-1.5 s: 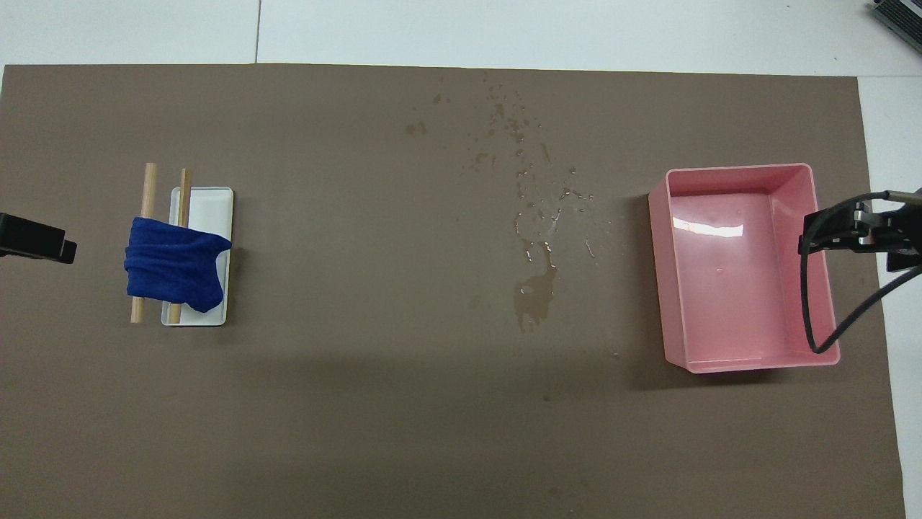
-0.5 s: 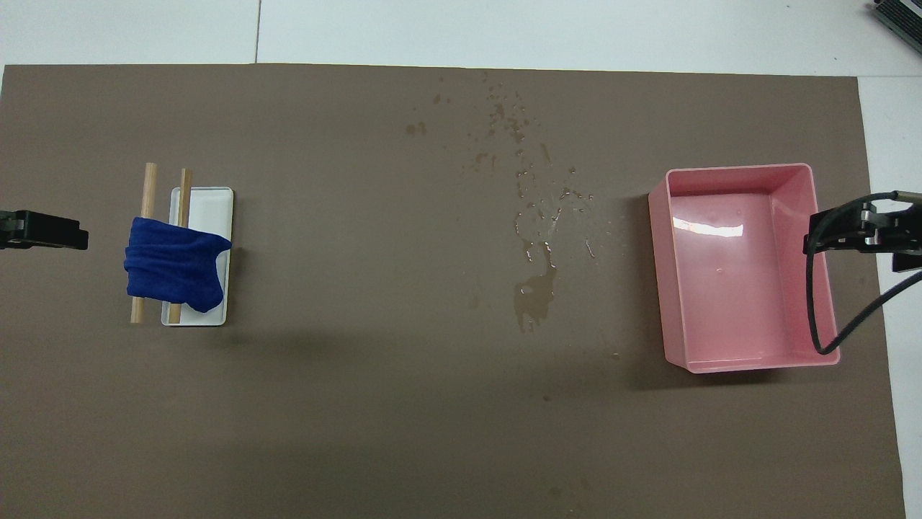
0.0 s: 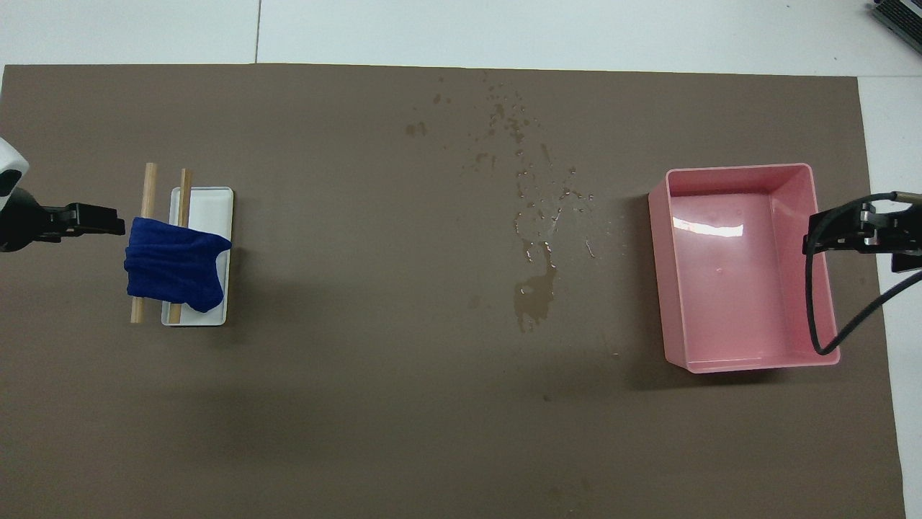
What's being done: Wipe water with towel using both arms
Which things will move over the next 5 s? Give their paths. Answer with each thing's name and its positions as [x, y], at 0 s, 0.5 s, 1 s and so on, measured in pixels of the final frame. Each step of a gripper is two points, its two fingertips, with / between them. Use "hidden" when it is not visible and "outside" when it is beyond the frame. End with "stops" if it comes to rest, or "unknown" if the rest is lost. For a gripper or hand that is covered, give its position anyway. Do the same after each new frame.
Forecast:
blue towel: [176, 264] [177, 264] [178, 264] [178, 263] [171, 255] [190, 223] [326, 192] [425, 174] [470, 197] [493, 213] [498, 218]
robot's left gripper: [119, 224]/[58, 232] [157, 239]/[106, 249] [157, 245]/[129, 251] [148, 246]/[131, 250] [140, 244]/[132, 246] [150, 197]/[144, 203] [306, 180]/[304, 190] [400, 158]/[404, 167] [444, 175]/[448, 185] [468, 190]/[472, 200] [495, 198]/[499, 208]
robot's right gripper: [893, 262]/[809, 245] [892, 263]/[809, 247] [890, 265]/[806, 249] [888, 268]/[804, 252] [888, 269]/[805, 254] [887, 270]/[804, 254] [847, 272]/[769, 257] [734, 268]/[666, 247] [631, 254]/[570, 218] [573, 234]/[547, 168] [510, 239]/[501, 180]

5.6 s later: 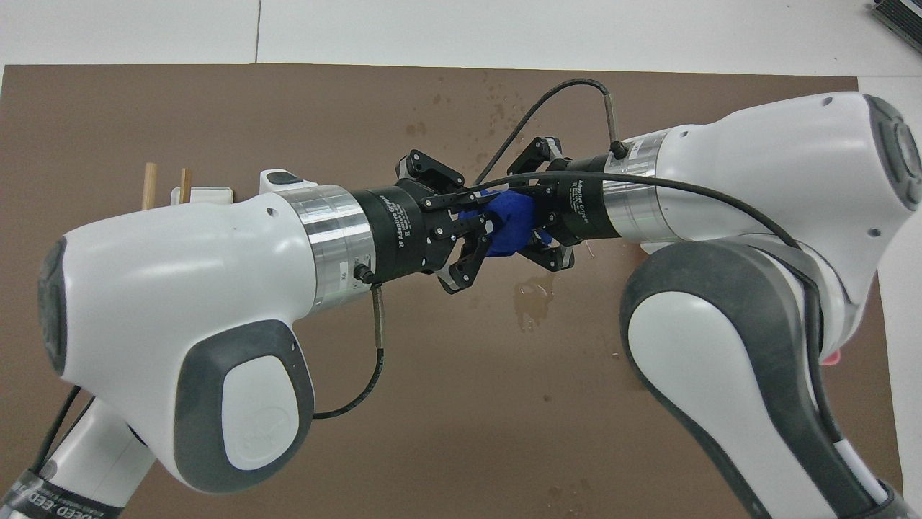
blue towel: [504, 223] [531, 200] [556, 183] [559, 190] [549, 211] [544, 255] [516, 324] [514, 355] [555, 315] [560, 265] [538, 251]
robot's left gripper: [495, 197]/[499, 207] [444, 147]/[469, 202] [358, 99]/[376, 185] [252, 80]/[256, 163] [213, 136]/[175, 195] [167, 219]/[94, 229] [131, 241]/[55, 235] [117, 243]/[41, 238] stops
robot's right gripper: [496, 221]/[494, 203] [527, 194]/[523, 180] [557, 175]/[551, 166] [556, 191]/[550, 183] [546, 219]/[539, 212] [541, 265]/[534, 258] [506, 349]/[499, 341] [504, 377]/[497, 370] [564, 322]/[556, 316] [553, 259]/[546, 253] [532, 255]/[525, 248]

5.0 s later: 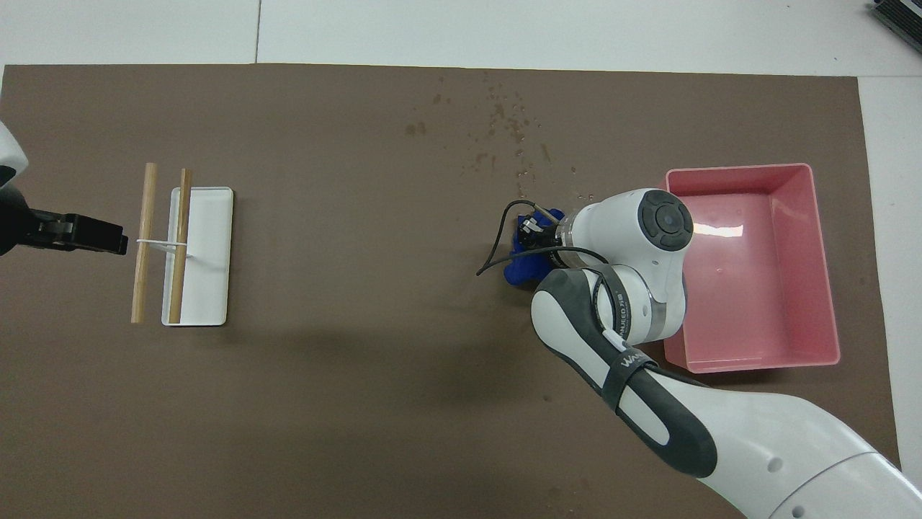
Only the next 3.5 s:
blue towel: [536, 249] [565, 295] [695, 282] [722, 283] [705, 287] stops
robot's right gripper: [531, 259]/[524, 252] [562, 298]/[553, 291] [688, 281]/[678, 274] [716, 285]/[704, 278] [778, 261]/[723, 242] [803, 244]/[734, 232] [852, 244]/[771, 244] [844, 247]/[762, 250]

